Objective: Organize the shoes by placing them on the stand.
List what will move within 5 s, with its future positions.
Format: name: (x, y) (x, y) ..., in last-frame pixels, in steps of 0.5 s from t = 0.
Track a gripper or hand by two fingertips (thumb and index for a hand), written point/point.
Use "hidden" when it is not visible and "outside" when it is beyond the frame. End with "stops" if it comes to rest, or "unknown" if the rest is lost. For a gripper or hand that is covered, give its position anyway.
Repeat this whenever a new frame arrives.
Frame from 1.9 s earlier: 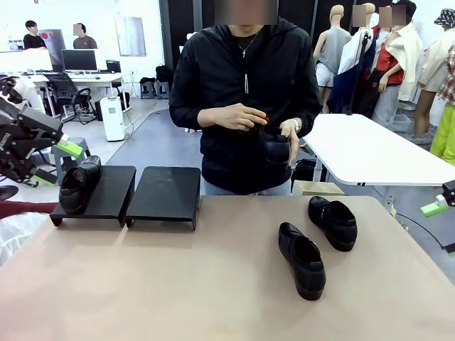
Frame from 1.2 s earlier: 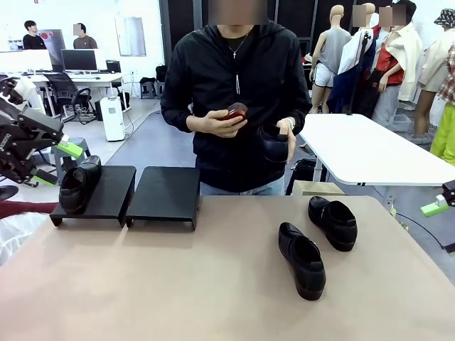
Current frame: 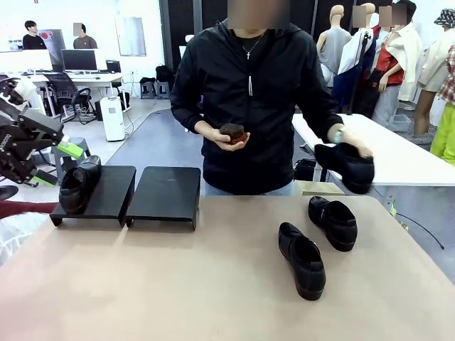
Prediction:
black leather shoe: (346, 167) (376, 209) (378, 220) stops
red-brown shoe brush: (233, 134) (243, 135) (246, 136) (228, 159) (206, 188) hidden hidden hidden hidden hidden hidden
hand on the left: (230, 138)/(244, 144) (240, 139)/(252, 146) (243, 140)/(255, 147) (227, 162)/(232, 170) (202, 190)/(196, 201) (193, 190)/(188, 201) (189, 190)/(184, 201) (192, 192)/(187, 202) (207, 194)/(202, 204) stops
hand on the right: (363, 156)/(372, 159) (396, 206)/(402, 205) (400, 210)/(412, 217) (345, 189)/(356, 199) (289, 199)/(296, 210) (277, 199)/(284, 210) outside outside outside outside outside
robot's right gripper: outside outside outside outside (385, 231)/(342, 213) (314, 257)/(276, 248) (317, 253)/(278, 248) (312, 255)/(277, 255) (298, 264)/(268, 263) (290, 262)/(276, 261) (289, 263)/(287, 263)

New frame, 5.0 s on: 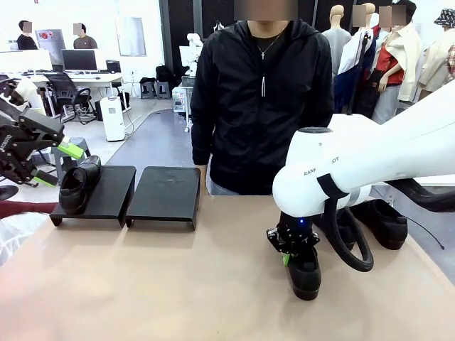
black leather shoe: (301, 260) (325, 256) (338, 254) (336, 252) (211, 251) (208, 266) (214, 279) (210, 285) stops
robot's right gripper: (289, 263)/(287, 263) (308, 255)/(307, 255) (331, 242)/(330, 241) (320, 245)/(319, 245) (201, 249)/(199, 249) (193, 263)/(191, 263) (202, 281)/(200, 280) (202, 276)/(189, 274) (230, 240)/(198, 234) (383, 236)/(358, 208) (417, 222)/(402, 187)

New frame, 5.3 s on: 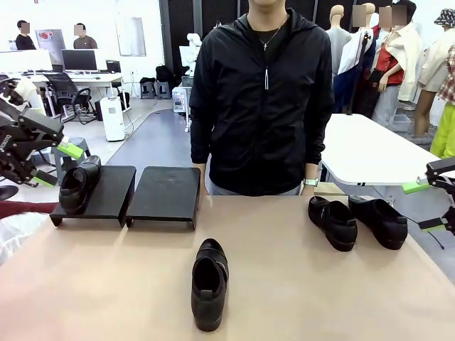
black leather shoe: (210, 285) (210, 285) (210, 285) (210, 285) (210, 285) (210, 285) (210, 285) (210, 285) (210, 284) (209, 281) (208, 265)
robot's left gripper: (79, 155)/(57, 180) (79, 155)/(57, 180) (79, 155)/(57, 180) (104, 165)/(73, 189) (212, 221)/(168, 234) (211, 229)/(171, 236) (211, 262)/(172, 266) (209, 288)/(173, 287) (208, 284)/(179, 284) (200, 282)/(189, 282) (197, 265)/(195, 265)

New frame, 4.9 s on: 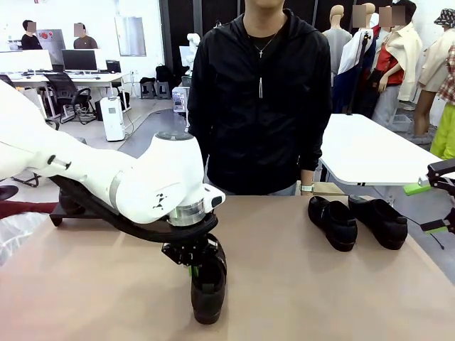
black leather shoe: (209, 278) (194, 216) (178, 204) (164, 187) (122, 177) (90, 169) (97, 171) (104, 173) (106, 182) stops
robot's left gripper: (196, 273)/(194, 273) (178, 210)/(176, 209) (161, 199)/(159, 198) (149, 186)/(147, 186) (74, 172)/(72, 172) (79, 173)/(77, 174) (87, 177)/(86, 177) (93, 177)/(91, 177) (100, 171)/(87, 173) (113, 159)/(86, 164) (116, 147)/(84, 159)

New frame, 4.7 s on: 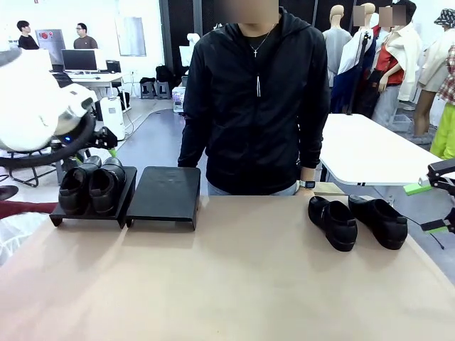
robot's left gripper: (113, 154)/(83, 159) (124, 139)/(93, 160) (106, 166)/(82, 199) (112, 168)/(86, 199) stops
robot's right gripper: (423, 229)/(407, 192) (423, 229)/(407, 192) (423, 229)/(407, 192) (423, 229)/(407, 192) (423, 229)/(407, 192) (423, 229)/(407, 192) (377, 224)/(348, 197) (366, 213)/(334, 200) (367, 213)/(335, 201) (370, 219)/(341, 210) (367, 230)/(338, 221)

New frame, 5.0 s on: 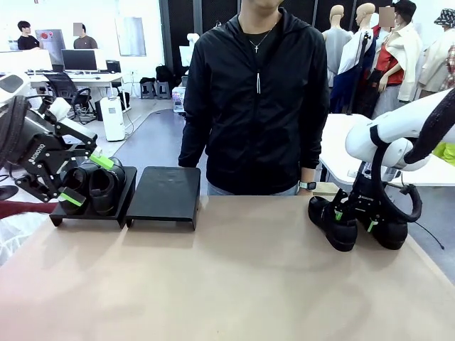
black leather shoe: (333, 223) (333, 223) (334, 223) (337, 221) (350, 210) (358, 217) (355, 215) (305, 236) (244, 257) (213, 274) (214, 279)
robot's right gripper: (367, 230)/(338, 221) (364, 228)/(343, 223) (356, 228)/(350, 226) (353, 226)/(352, 225) (372, 213)/(371, 213) (381, 220)/(379, 220) (377, 218)/(376, 217) (340, 245)/(339, 244) (248, 271)/(246, 271) (225, 286)/(223, 286) (229, 288)/(217, 284)

